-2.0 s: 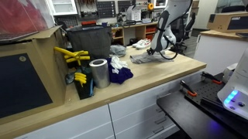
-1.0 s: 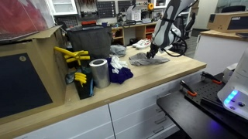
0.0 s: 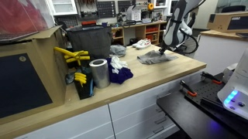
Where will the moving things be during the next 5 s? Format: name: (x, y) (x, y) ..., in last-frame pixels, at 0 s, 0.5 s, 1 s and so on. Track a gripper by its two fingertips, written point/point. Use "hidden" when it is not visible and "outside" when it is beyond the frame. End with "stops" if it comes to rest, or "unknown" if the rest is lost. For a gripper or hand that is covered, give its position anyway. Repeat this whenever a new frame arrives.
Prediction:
grey cloth: (156, 58) (157, 57) (158, 57) (158, 57) (158, 57) (158, 57) (157, 58) (155, 59) (152, 61) (150, 62) (150, 62)
gripper: (162, 54)/(162, 54) (161, 48)/(158, 51) (156, 50)/(151, 55) (154, 55)/(152, 57) (152, 58)/(152, 58) (153, 59)/(153, 59) (153, 60)/(153, 60) (150, 62)/(150, 62) (146, 65)/(146, 65) (144, 67)/(143, 68) (145, 66)/(142, 70)

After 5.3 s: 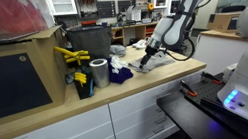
gripper: (144, 64)/(140, 68) (145, 58)/(140, 62) (153, 49)/(148, 53) (162, 45)/(157, 49) (169, 48)/(163, 51) (174, 51)/(167, 53) (175, 54)/(169, 55) (173, 57)/(167, 57) (172, 58)/(167, 56) (170, 58)/(165, 56) (168, 61)/(162, 59)

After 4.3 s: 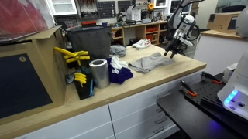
gripper: (171, 58)/(166, 56) (169, 61)/(163, 59) (167, 61)/(161, 59) (165, 61)/(160, 59) (163, 55)/(158, 56) (164, 53)/(160, 56) (167, 52)/(163, 55) (169, 52)/(162, 55) (169, 53)/(162, 53) (166, 56)/(158, 55) (165, 56)/(158, 55)

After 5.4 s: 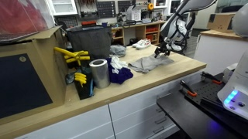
grey cloth: (150, 63) (150, 62) (150, 61) (150, 61) (149, 61) (148, 62) (146, 63) (145, 64) (144, 65) stops
gripper: (162, 58)/(156, 58) (158, 57)/(156, 57) (158, 52)/(157, 52) (157, 51)/(157, 51) (153, 54)/(153, 55) (147, 56)/(147, 56) (142, 57)/(142, 57) (139, 59)/(138, 60) (137, 64)/(137, 65) (134, 65)/(134, 65) (136, 63)/(131, 67)

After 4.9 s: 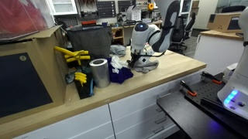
gripper: (135, 63)/(131, 67) (141, 60)/(133, 64) (139, 60)/(131, 61) (137, 59)/(129, 59) (134, 55)/(126, 53) (138, 52)/(130, 51) (147, 52)/(140, 53) (150, 53)/(144, 54) (145, 57)/(143, 57) (143, 61)/(143, 61) (139, 67)/(139, 67)

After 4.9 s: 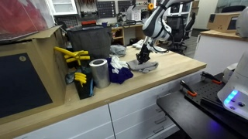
grey cloth: (143, 66) (142, 66) (142, 66) (142, 66) (143, 66) (143, 66) (143, 66) (143, 66) (142, 66) (145, 65) (152, 62)
gripper: (139, 66)/(139, 66) (138, 70)/(138, 70) (142, 72)/(142, 72) (151, 73)/(151, 73) (151, 69)/(151, 69) (144, 61)/(144, 61) (142, 58)/(142, 58) (148, 58)/(148, 58) (150, 63)/(150, 63) (150, 62)/(150, 62) (159, 58)/(159, 58)

